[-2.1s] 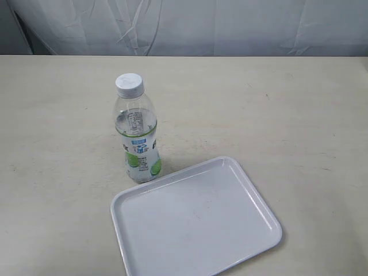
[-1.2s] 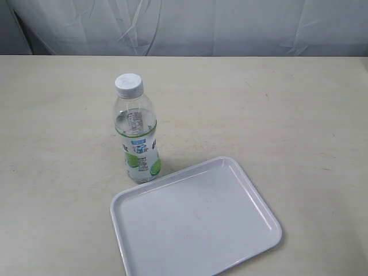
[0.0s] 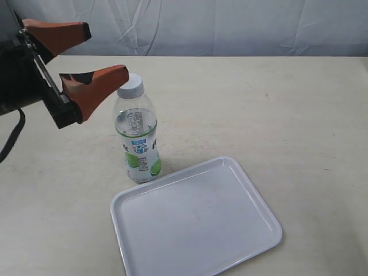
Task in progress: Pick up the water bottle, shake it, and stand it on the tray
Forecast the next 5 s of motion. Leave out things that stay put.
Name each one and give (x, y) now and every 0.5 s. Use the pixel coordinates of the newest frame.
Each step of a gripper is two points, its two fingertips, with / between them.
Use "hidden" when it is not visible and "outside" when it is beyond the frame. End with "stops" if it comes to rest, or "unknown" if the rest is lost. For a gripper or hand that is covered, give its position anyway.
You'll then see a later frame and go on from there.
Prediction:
clear water bottle with white cap: (137, 133) (137, 131) (139, 131) (138, 130) (137, 128) (145, 118) (165, 93) (181, 141) (143, 105) (164, 116) (192, 134)
robot's left gripper: (94, 31)/(130, 73) (116, 76)/(144, 107) (135, 102)/(158, 133) (141, 114)/(164, 142) (148, 119)/(163, 135) (141, 92)/(158, 105) (194, 91)/(212, 124) (200, 134)/(213, 171) (217, 131)/(234, 171) (186, 104)/(213, 125) (204, 134)/(223, 173)

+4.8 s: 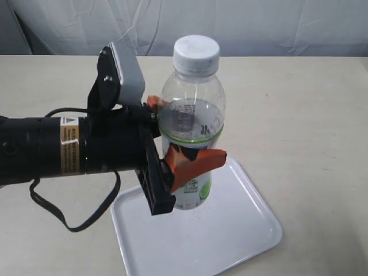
clear water bottle with white cap: (192, 128) (191, 143) (215, 155) (216, 163) (217, 179) stops
robot's left gripper: (207, 119)/(228, 154) (206, 132)/(227, 161) (224, 142)/(243, 169) (225, 152)/(243, 179) (229, 157)/(250, 197) (230, 154)/(252, 199) (231, 141)/(255, 191) (225, 109)/(251, 160) (218, 53)/(250, 113) (85, 46)/(85, 47) outside

